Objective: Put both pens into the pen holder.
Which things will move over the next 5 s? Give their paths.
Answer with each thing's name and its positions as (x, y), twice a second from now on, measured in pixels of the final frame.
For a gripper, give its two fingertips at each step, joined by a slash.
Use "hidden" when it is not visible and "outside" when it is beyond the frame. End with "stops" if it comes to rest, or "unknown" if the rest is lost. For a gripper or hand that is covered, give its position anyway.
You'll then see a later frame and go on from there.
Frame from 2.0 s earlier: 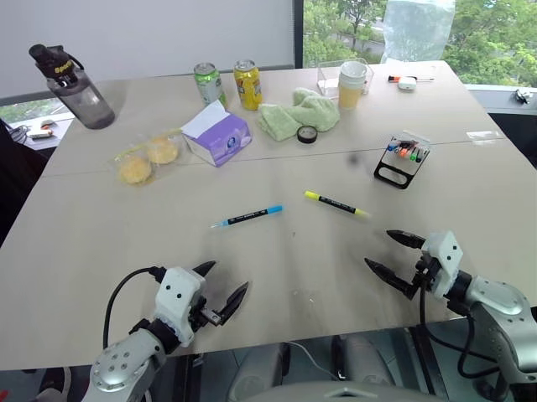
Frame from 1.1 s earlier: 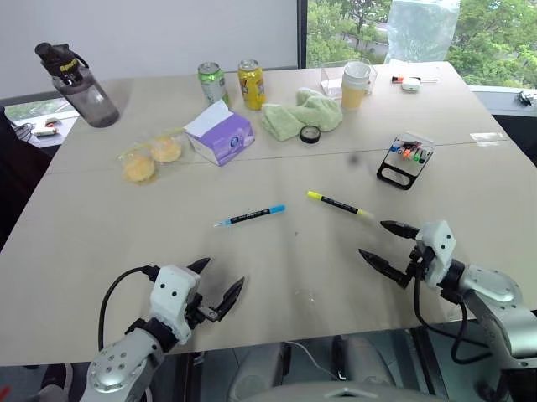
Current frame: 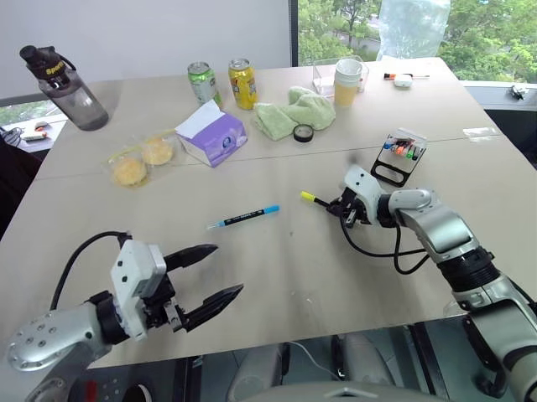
yellow-capped black pen: (334, 207) (307, 206) (280, 204) (285, 209) (290, 213) (284, 210) (355, 150) (389, 142) hidden hidden (411, 160)
left gripper: (218, 246)/(243, 285) (242, 219)/(257, 238) (265, 193)/(270, 192) (278, 195)/(283, 198) (289, 199)/(294, 205) (289, 191)/(301, 209) (274, 191)/(290, 205) (277, 189)/(295, 206) (279, 189)/(296, 208) (280, 189)/(297, 210) (255, 200)/(271, 217)
right gripper: (330, 203)/(326, 209) (303, 202)/(301, 209) (276, 201)/(275, 209) (282, 208)/(281, 217) (290, 216)/(288, 226) (287, 216)/(286, 225) (353, 137)/(348, 147) (395, 117)/(385, 132) (409, 115)/(388, 139) (423, 113)/(391, 145) (371, 148)/(348, 182)

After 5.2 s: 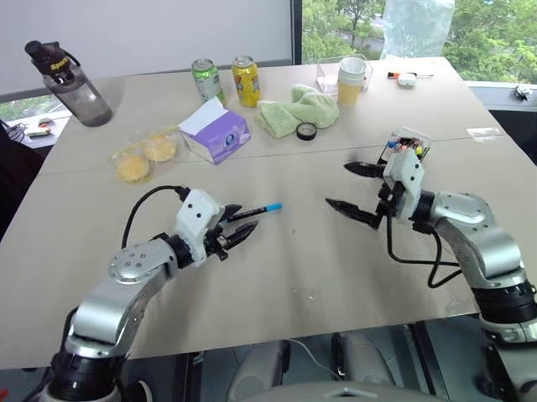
blue-capped black pen: (247, 216) (249, 216) (251, 215) (286, 187) (298, 187) (307, 193) (323, 181) (366, 156) (391, 143) (394, 144) (397, 150)
left gripper: (243, 206)/(258, 221) (252, 208)/(261, 218) (263, 207)/(266, 212) (292, 175)/(296, 179) (305, 174)/(308, 177) (314, 179)/(318, 182) (300, 180)/(310, 190) (287, 185)/(305, 207) (288, 183)/(308, 209) (292, 165)/(314, 193) (286, 162)/(310, 189)
right gripper: (343, 166)/(326, 199) (340, 188)/(327, 225) (341, 203)/(330, 241) (325, 198)/(310, 226) (304, 203)/(293, 218) (291, 207)/(285, 214) (308, 195)/(304, 199) (357, 150)/(351, 157) (390, 124)/(383, 132) (397, 126)/(389, 134) (389, 136)/(376, 151)

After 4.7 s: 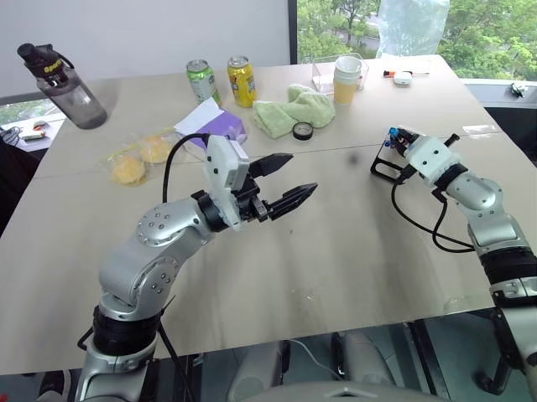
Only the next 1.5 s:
blue-capped black pen: (394, 146) (399, 153) (404, 160) (404, 160)
left gripper: (294, 156)/(317, 184) (281, 167)/(305, 193) (268, 178)/(292, 201) (229, 245)/(256, 265)
right gripper: (398, 128)/(390, 137) (383, 141)/(367, 160) (368, 153)/(344, 184) (365, 206)/(350, 235)

